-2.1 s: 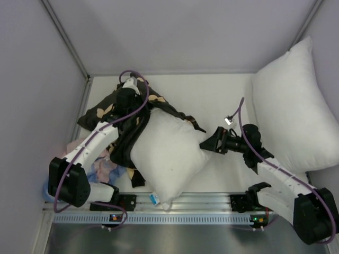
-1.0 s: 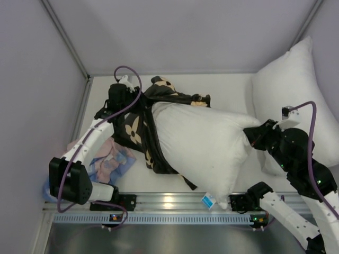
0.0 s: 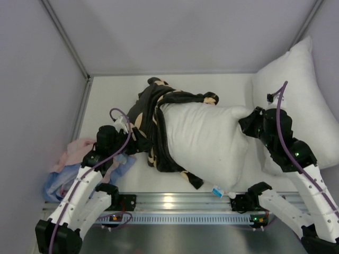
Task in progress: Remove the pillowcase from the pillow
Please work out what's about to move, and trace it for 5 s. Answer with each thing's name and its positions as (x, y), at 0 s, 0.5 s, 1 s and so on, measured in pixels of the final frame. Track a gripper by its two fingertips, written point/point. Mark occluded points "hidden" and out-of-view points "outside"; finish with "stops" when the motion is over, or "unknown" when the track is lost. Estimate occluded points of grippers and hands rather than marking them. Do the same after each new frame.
white pillow with blue tag: (195, 141) (193, 137) (192, 130) (198, 129) (207, 132) (195, 137) (179, 146) (180, 139) (183, 120) (189, 125) (201, 128)
black floral pillowcase: (159, 127) (153, 130) (143, 135) (148, 128) (154, 138) (147, 143) (137, 148) (135, 139) (131, 117) (136, 125) (149, 124)
pink and blue cloth: (88, 168) (88, 168) (88, 168) (88, 168) (87, 168) (81, 169) (73, 172) (76, 169) (82, 164) stops
robot's left gripper: (143, 146)/(154, 144) (161, 151)/(161, 151) (124, 123)/(124, 123) (116, 130)/(116, 130) (128, 137)/(143, 137) (146, 105)/(164, 107) (157, 105)/(173, 108) (152, 106)/(152, 106) (108, 90)/(108, 90) (114, 98)/(114, 98) (122, 100)/(140, 97)
robot's right gripper: (242, 120)/(242, 120) (239, 117)/(240, 117) (250, 101)/(251, 101) (264, 96)/(265, 96) (259, 101)/(259, 102) (219, 107)/(219, 107) (214, 115)/(214, 115) (220, 114)/(221, 114) (250, 99)/(251, 100) (261, 104)/(262, 105) (257, 110)/(257, 110)

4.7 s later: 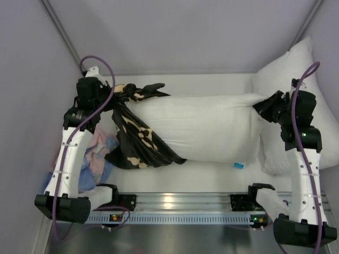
white pillow with blue tag: (192, 128) (210, 127) (210, 127) (207, 126) (196, 129) (189, 129) (182, 130) (180, 131) (181, 131) (199, 148) (198, 149)
black floral pillowcase: (139, 130) (158, 120) (162, 120) (157, 119) (135, 121) (121, 121) (108, 123) (104, 124) (106, 124) (141, 146) (135, 150)
robot's left gripper: (117, 99)/(117, 99) (132, 116)/(150, 115) (147, 143)/(163, 143) (154, 135)/(154, 135) (102, 116)/(102, 116) (80, 136)/(80, 136) (66, 146)/(67, 146) (60, 148)/(60, 148) (65, 148)/(65, 148) (120, 148)/(135, 148) (110, 121)/(131, 120)
robot's right gripper: (256, 105)/(257, 105) (259, 112)/(260, 113) (257, 112)/(257, 113) (255, 111)/(256, 111) (250, 111)/(251, 111) (252, 106)/(252, 107) (253, 107)/(253, 108) (252, 107)/(252, 108) (252, 107)/(253, 107) (255, 98)/(266, 107) (223, 105)/(235, 109)

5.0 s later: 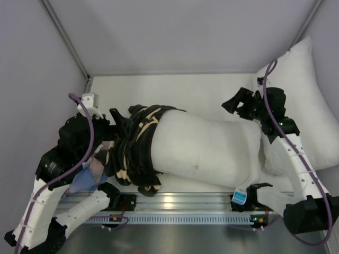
white pillow with blue tag: (198, 149) (198, 149) (198, 149) (197, 151) (194, 152) (194, 153) (194, 153) (195, 156) (194, 158) (195, 158) (203, 147)
black floral pillowcase: (135, 150) (135, 150) (134, 150) (131, 151) (127, 149) (125, 149) (125, 150) (124, 152) (126, 151) (125, 150) (128, 148)
robot's left gripper: (110, 121)/(131, 120) (132, 105)/(153, 105) (151, 111)/(166, 114) (154, 109)/(155, 109) (149, 108)/(149, 108) (147, 114)/(147, 114) (147, 116)/(147, 116) (144, 116)/(144, 116) (131, 108)/(131, 108) (120, 109)/(120, 109) (106, 109)/(106, 109)
robot's right gripper: (223, 105)/(235, 109) (196, 120)/(208, 120) (185, 134)/(198, 132) (179, 137)/(192, 134) (163, 147)/(176, 140) (162, 128)/(180, 117) (156, 133)/(167, 119) (162, 136)/(162, 136) (175, 140)/(175, 140) (180, 142)/(180, 142) (187, 139)/(188, 139)

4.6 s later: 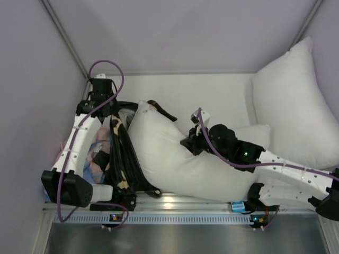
white pillow with blue tag: (195, 158) (206, 142) (217, 126) (242, 129) stops
black floral pillowcase: (125, 150) (130, 147) (134, 145) (135, 145) (136, 146) (136, 146) (136, 146) (143, 143) (158, 132) (168, 124) (168, 124)
robot's left gripper: (114, 109)/(115, 109) (107, 109)/(107, 109) (105, 111)/(105, 111) (113, 107)/(113, 107) (145, 110)/(156, 108) (109, 115)/(127, 108) (103, 129)/(115, 123) (111, 132)/(123, 126) (111, 132)/(123, 126) (113, 132)/(125, 126) (122, 133)/(137, 127)
robot's right gripper: (181, 142)/(182, 142) (188, 136)/(188, 135) (215, 94)/(216, 94) (249, 90)/(249, 90) (228, 88)/(247, 92) (175, 143)/(176, 142) (138, 165)/(139, 165) (151, 153)/(152, 153) (178, 126)/(179, 126) (180, 119)/(186, 117) (177, 122)/(194, 116)

